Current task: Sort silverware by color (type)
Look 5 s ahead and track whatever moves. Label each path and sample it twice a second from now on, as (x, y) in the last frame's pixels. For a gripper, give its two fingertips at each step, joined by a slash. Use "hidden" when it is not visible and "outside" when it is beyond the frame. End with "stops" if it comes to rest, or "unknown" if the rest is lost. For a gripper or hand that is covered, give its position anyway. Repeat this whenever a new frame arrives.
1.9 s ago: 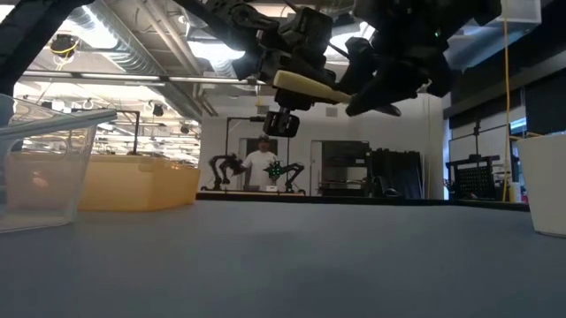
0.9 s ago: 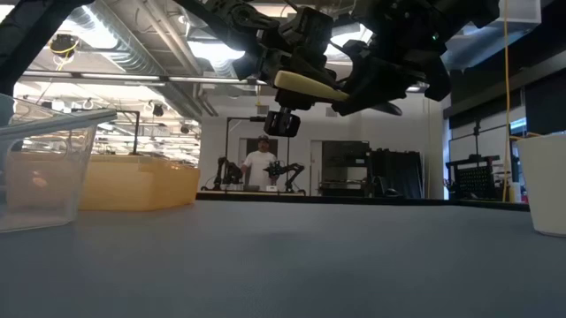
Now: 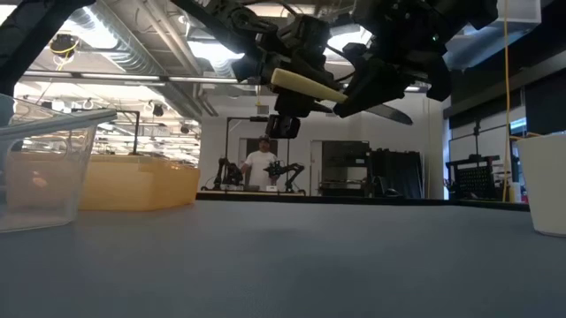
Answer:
knife with pale yellow handle: (339, 97) (326, 76) (318, 52) (321, 25) (320, 21) (320, 22) (320, 22) (320, 22) (320, 22) (307, 28) (244, 50)
robot's left gripper: (330, 107)/(336, 90) (304, 94)/(308, 80) (248, 63)/(250, 53) (237, 10)/outside (281, 3)/outside outside outside outside outside outside (260, 12)/(261, 9)
robot's right gripper: (338, 112)/(337, 112) (340, 113)/(340, 113) (303, 58)/(303, 58) (289, 7)/(289, 7) (288, 2)/(288, 2) (288, 2)/(288, 3) (288, 3)/(288, 3) (288, 2)/(288, 2) (288, 2)/(288, 2) outside/(288, 3) (291, 24)/(292, 29)

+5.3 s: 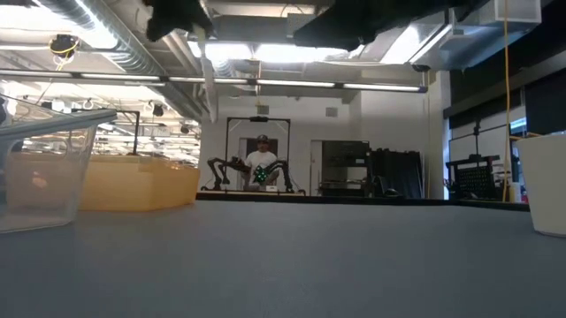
knife with pale yellow handle: (206, 64) (132, 91) (114, 117) (116, 143) hidden hidden hidden hidden hidden hidden hidden
robot's left gripper: (214, 35)/(215, 32) (145, 72)/(147, 71) (137, 103)/(139, 102) (138, 145)/(141, 144) (143, 174)/(145, 174) (159, 180)/(162, 180) (166, 181)/(169, 181) (164, 181)/(170, 181) (163, 180)/(170, 181) (172, 160)/(179, 158) (178, 108)/(184, 103)
robot's right gripper: (294, 37)/(295, 41) (295, 39)/(295, 43) (295, 39)/(295, 43) (295, 40)/(295, 44) (295, 40)/(295, 44) (295, 40)/(296, 44) (295, 40)/(296, 44) (295, 40)/(296, 44) (295, 40)/(295, 44) (299, 27)/(299, 32) outside/(314, 1)

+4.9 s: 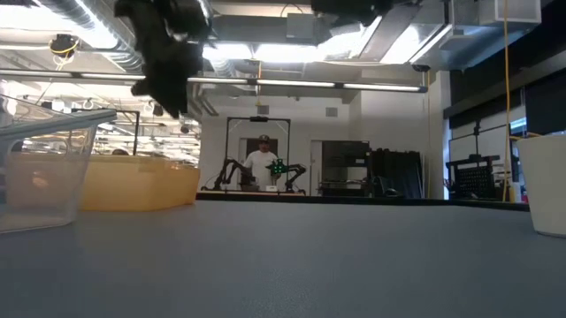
robot's left gripper: (177, 119)/(184, 115) (171, 66)/(175, 59) (155, 27)/(155, 17) (150, 12)/(148, 1) (157, 36)/(151, 27) (145, 57)/(138, 49) (146, 74)/(140, 67) stops
robot's right gripper: (310, 2)/(310, 9) outside outside outside outside outside (453, 4)/(445, 14) (471, 20)/(462, 29) (458, 59)/(450, 67) (454, 74)/(447, 82) (453, 83)/(445, 89)

